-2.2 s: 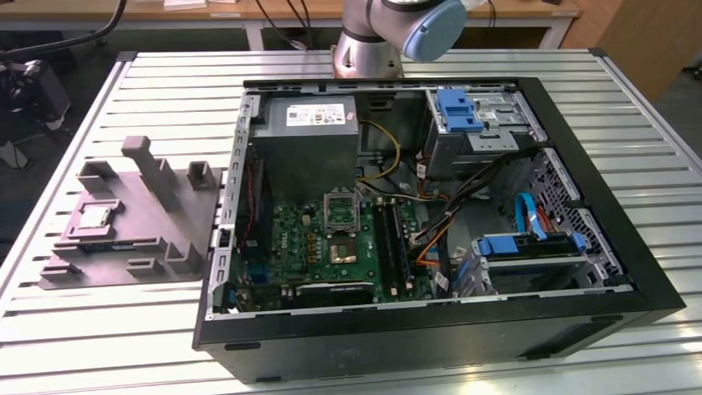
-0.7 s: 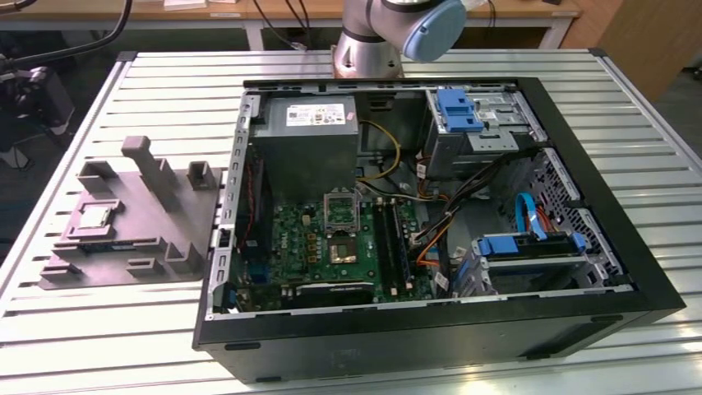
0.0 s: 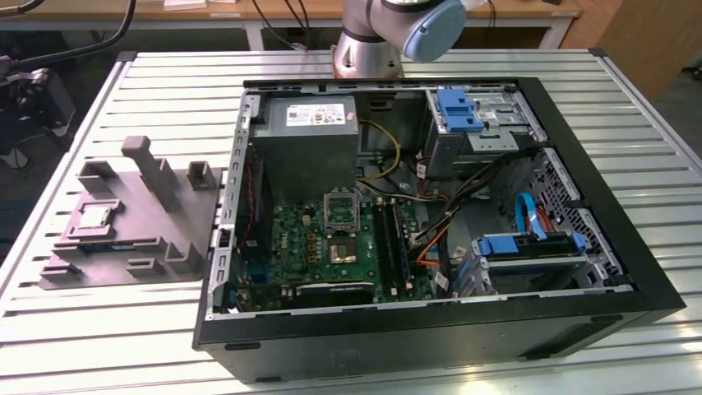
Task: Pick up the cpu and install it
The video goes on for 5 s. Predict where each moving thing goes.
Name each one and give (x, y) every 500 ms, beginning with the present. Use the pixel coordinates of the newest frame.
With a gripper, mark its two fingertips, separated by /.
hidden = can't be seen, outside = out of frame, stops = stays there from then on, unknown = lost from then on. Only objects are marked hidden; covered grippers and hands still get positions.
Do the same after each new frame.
gripper: (71, 154)/(19, 158) (72, 157)/(21, 160) (73, 157)/(21, 161) (73, 157)/(22, 161) (73, 157)/(22, 161) (71, 159)/(26, 162) (72, 160)/(28, 163) (73, 161)/(29, 165) (75, 162)/(28, 165) (77, 163)/(29, 167) (77, 166)/(34, 169)

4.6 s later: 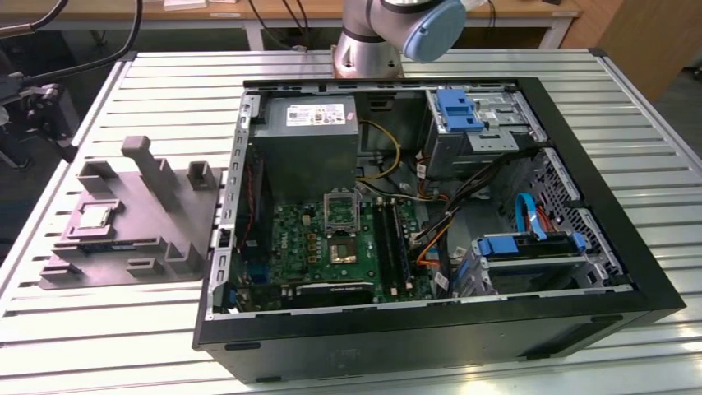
gripper: (77, 163)/(29, 167) (77, 167)/(35, 170) (77, 175)/(52, 178) (77, 176)/(52, 178) (77, 176)/(52, 178) (77, 175)/(51, 178) (81, 175)/(46, 177) (79, 175)/(49, 178) (77, 176)/(52, 178) (81, 175)/(47, 178) (81, 175)/(47, 178)

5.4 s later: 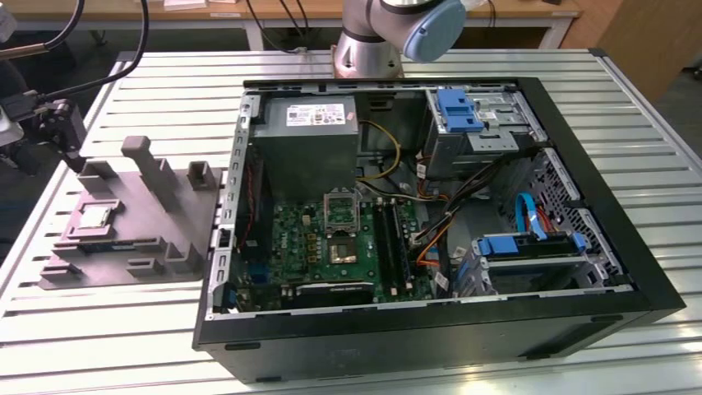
gripper: (81, 175)/(46, 178) (87, 178)/(48, 182) (88, 179)/(48, 182) (88, 180)/(49, 183) (89, 180)/(50, 184) (90, 181)/(50, 184) stops

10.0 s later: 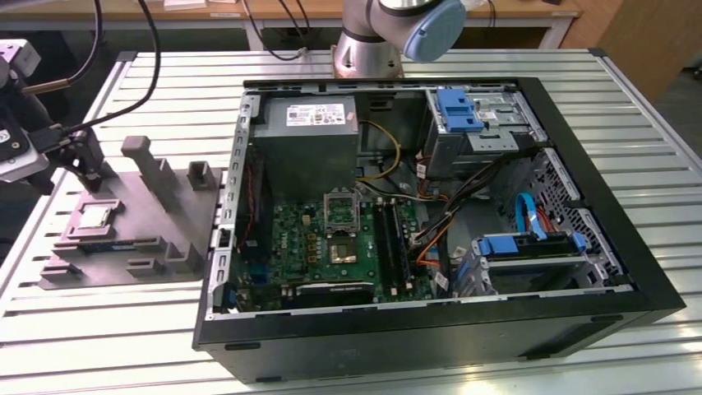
gripper: (100, 193)/(58, 197) (101, 194)/(59, 198) (101, 194)/(59, 198) (101, 195)/(59, 198) (101, 195)/(59, 198) (102, 196)/(60, 199) (104, 199)/(63, 202) (106, 202)/(65, 205) (107, 204)/(66, 207) stops

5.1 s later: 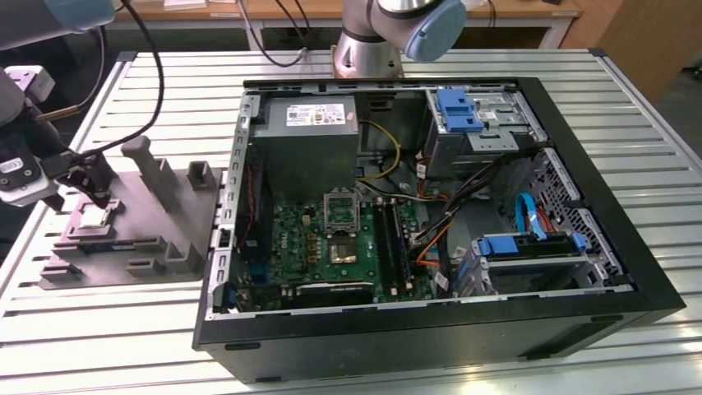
gripper: (109, 210)/(69, 212) (110, 212)/(71, 214) (113, 215)/(74, 217) (114, 217)/(75, 219) (115, 218)/(77, 220) (115, 219)/(77, 221) (116, 219)/(77, 221) (117, 220)/(79, 221) stops

